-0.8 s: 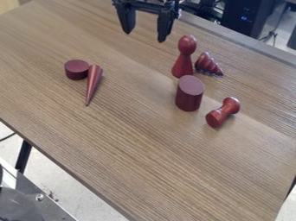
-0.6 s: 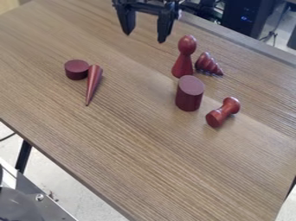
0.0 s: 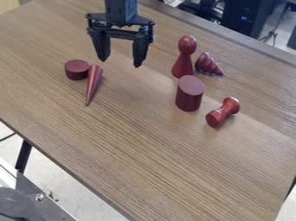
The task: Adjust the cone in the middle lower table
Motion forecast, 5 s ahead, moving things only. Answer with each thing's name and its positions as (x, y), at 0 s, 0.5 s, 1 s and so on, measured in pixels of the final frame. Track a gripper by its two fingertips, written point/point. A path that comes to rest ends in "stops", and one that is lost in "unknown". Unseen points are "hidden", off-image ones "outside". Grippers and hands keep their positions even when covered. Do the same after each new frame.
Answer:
smooth red wooden cone: (94, 83) (94, 83) (94, 83) (94, 83) (95, 83) (97, 83) (101, 75) (113, 57) (136, 48) (144, 77) (154, 91)
short maroon disc: (77, 70) (77, 70) (77, 70) (77, 70) (77, 67) (77, 64) stops
black robot gripper: (103, 62)/(136, 68) (92, 64)/(126, 68) (82, 78)/(117, 81) (77, 90)/(113, 91) (83, 86)/(113, 87) (89, 80)/(113, 81) (98, 68)/(118, 70) (112, 51)/(133, 55) (137, 43)/(157, 48) (145, 71)/(164, 76) (156, 84)/(175, 89)

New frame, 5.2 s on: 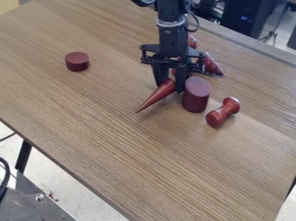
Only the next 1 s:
smooth red wooden cone: (158, 95) (157, 101) (157, 102)
tall maroon cylinder: (196, 95) (205, 98) (207, 99)
black robot gripper: (160, 88)/(179, 93) (157, 93)/(187, 100) (144, 68)/(183, 78)

